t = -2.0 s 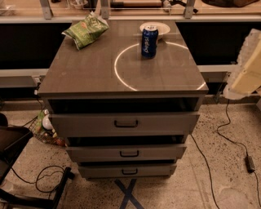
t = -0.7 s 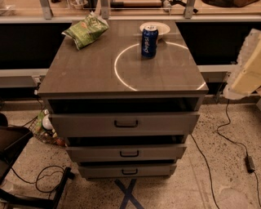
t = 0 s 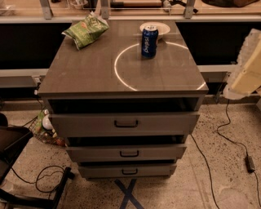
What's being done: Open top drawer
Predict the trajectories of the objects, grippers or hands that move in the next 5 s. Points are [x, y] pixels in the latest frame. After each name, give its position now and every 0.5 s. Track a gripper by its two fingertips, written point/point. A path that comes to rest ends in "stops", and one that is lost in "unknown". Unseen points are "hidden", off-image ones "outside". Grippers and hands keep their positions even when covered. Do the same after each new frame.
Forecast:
robot gripper: [233, 96]/[228, 87] [233, 96]/[228, 87] [233, 96]/[228, 87] [232, 98]/[227, 89] [228, 102]/[224, 95] [228, 103]/[224, 95] [229, 103]/[225, 95] [201, 117]/[199, 108] [176, 136]/[175, 126] [164, 149]/[163, 139] [153, 156]/[153, 145]

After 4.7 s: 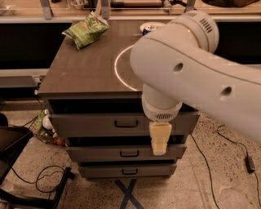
gray drawer with black handle: [124, 118] [124, 118] [124, 118] [124, 118] [124, 118] [124, 118] [124, 118] [124, 118] [124, 120] [124, 123] [124, 125]
robot gripper: [159, 153]/[159, 143] [150, 157]/[150, 147] [141, 161]/[141, 150] [134, 163]/[133, 152] [130, 164]/[130, 153] [129, 166]/[129, 154] [128, 166]/[128, 154] [126, 164]/[126, 152] [125, 157]/[125, 144] [125, 149]/[125, 139] [125, 147]/[125, 140]

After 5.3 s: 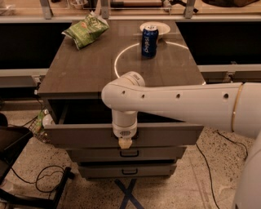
robot gripper: [125, 147]/[125, 140] [126, 148]/[126, 142] [126, 149]/[126, 142] [128, 145]/[128, 138] [133, 130]/[133, 122] [138, 116]/[138, 108] [144, 107]/[144, 100] [152, 107]/[151, 100] [157, 110]/[156, 103] [157, 117]/[155, 109] [155, 125]/[153, 117]

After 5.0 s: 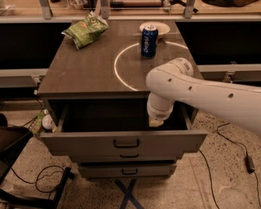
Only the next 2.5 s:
gray drawer with black handle: [124, 129] [124, 131] [124, 138] [124, 144] [124, 147] [124, 149]
robot gripper: [155, 125]/[153, 117] [157, 136]/[155, 127] [157, 147]/[155, 138] [157, 156]/[153, 147] [156, 162]/[152, 150] [156, 168]/[151, 153]

